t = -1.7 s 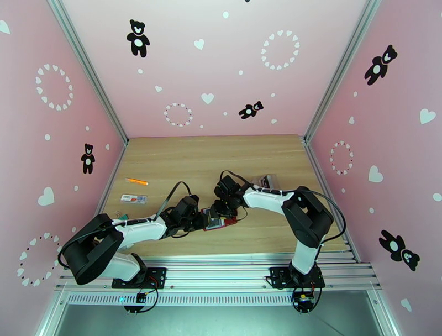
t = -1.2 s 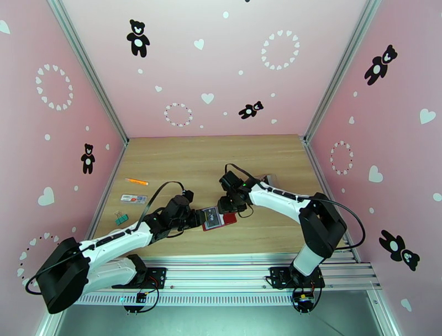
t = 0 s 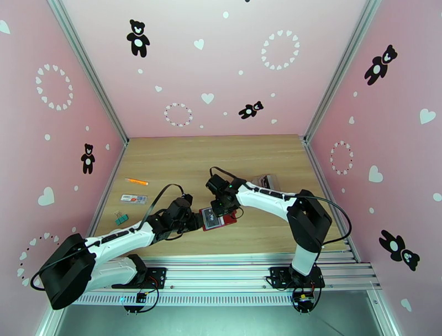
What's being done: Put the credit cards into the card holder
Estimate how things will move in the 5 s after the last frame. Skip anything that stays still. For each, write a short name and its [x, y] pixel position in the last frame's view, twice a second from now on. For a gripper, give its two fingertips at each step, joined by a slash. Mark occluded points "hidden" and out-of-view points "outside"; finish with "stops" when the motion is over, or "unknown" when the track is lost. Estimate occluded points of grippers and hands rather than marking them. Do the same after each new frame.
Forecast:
red card holder: [218, 217] [218, 217] [218, 217] [218, 217] [219, 216] [219, 216] [219, 216] [219, 216] [220, 216] [222, 215] [230, 214]
black credit card: [211, 218] [211, 218] [211, 217] [211, 217] [211, 216] [211, 216] [211, 216] [212, 216] [213, 215] [216, 213] [226, 212]
left gripper: [202, 218]/[202, 223] [202, 218]/[202, 223] [204, 217]/[205, 222] [206, 216]/[207, 221] [209, 214]/[210, 220] [209, 214]/[210, 220] [209, 214]/[210, 220] [209, 214]/[211, 220] [211, 213]/[212, 219] [215, 211]/[215, 217] [225, 207]/[225, 213]
right gripper: [215, 212]/[217, 216] [213, 214]/[216, 218] [213, 214]/[216, 218] [213, 214]/[216, 218] [213, 214]/[216, 218] [213, 214]/[216, 218] [213, 214]/[216, 218] [214, 213]/[217, 218] [215, 213]/[218, 217] [218, 212]/[220, 216] [229, 209]/[230, 214]

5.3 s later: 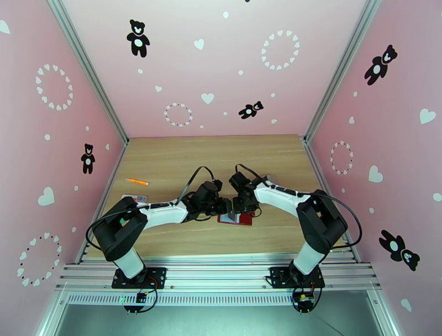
red card holder: [235, 214] [235, 214] [239, 214] [232, 215] [223, 215] [213, 216] stops
black credit card: [232, 211] [239, 211] [246, 213] [240, 214] [230, 214] [220, 214] stops
left gripper: [231, 205]/[231, 210] [240, 205]/[239, 211] [244, 206]/[243, 213] [235, 208]/[234, 214] [223, 209]/[222, 215] [211, 210]/[211, 216] [206, 213]/[206, 218] [204, 214]/[204, 218] stops
right gripper: [235, 207]/[236, 212] [245, 210]/[246, 215] [255, 212]/[256, 217] [250, 211]/[251, 216] [241, 210]/[242, 214] [232, 208]/[233, 213] [231, 204]/[232, 209] [242, 198]/[243, 203] [258, 191]/[261, 194] [263, 188]/[269, 189] [264, 189]/[269, 189]

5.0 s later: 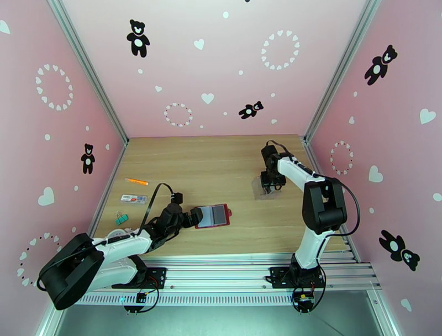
black credit card: [266, 186] [268, 186] [271, 185] [271, 185] [273, 185] [272, 185] [255, 192] [235, 202] [220, 209] [217, 213] [217, 213]
clear plastic card stand: [265, 187] [269, 187] [272, 187] stops
right gripper: [264, 189]/[269, 189] [267, 188]/[271, 188] [269, 187]/[274, 187] [270, 187]/[274, 187] [270, 185]/[274, 185] [269, 186]/[272, 186] [254, 193]/[256, 194] [235, 201]/[236, 203] [222, 206]/[223, 208] [220, 208]/[220, 211] [220, 209]/[221, 212]

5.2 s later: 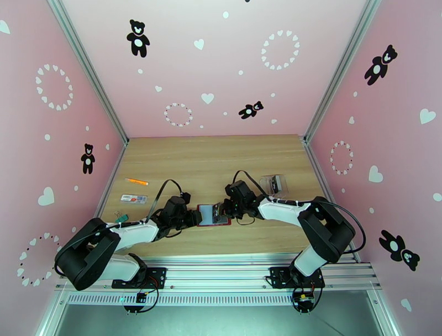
black credit card: [217, 213] [217, 213] [217, 213] [218, 214] [214, 214] [211, 214] [210, 214] [209, 215] stops
right gripper: [220, 209]/[221, 212] [220, 209]/[221, 212] [220, 210]/[220, 213] [219, 211]/[220, 214] [214, 211]/[215, 214] [212, 211]/[213, 214] stops

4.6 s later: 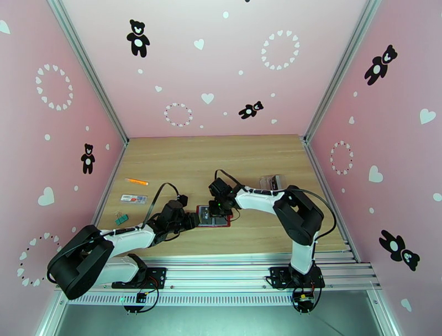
black credit card: [207, 216] [206, 216] [206, 216] [206, 216] [206, 216] [206, 215] [210, 214] [219, 214] [223, 216] stops
left gripper: [198, 217]/[199, 223] [199, 215]/[200, 221] [200, 214]/[201, 220] [201, 214]/[202, 220] [203, 215]/[203, 220] [204, 215]/[205, 220] [209, 213]/[209, 219] [217, 211]/[217, 216] [223, 208]/[222, 215] [217, 210]/[217, 216] [208, 214]/[208, 219]
right gripper: [211, 212]/[213, 216] [211, 212]/[213, 216] [211, 212]/[213, 216] [211, 212]/[213, 216] [211, 212]/[213, 216] [211, 212]/[213, 216] [216, 211]/[218, 214] [227, 207]/[229, 212] [240, 204]/[241, 209] [249, 197]/[251, 202] [264, 187]/[268, 190]

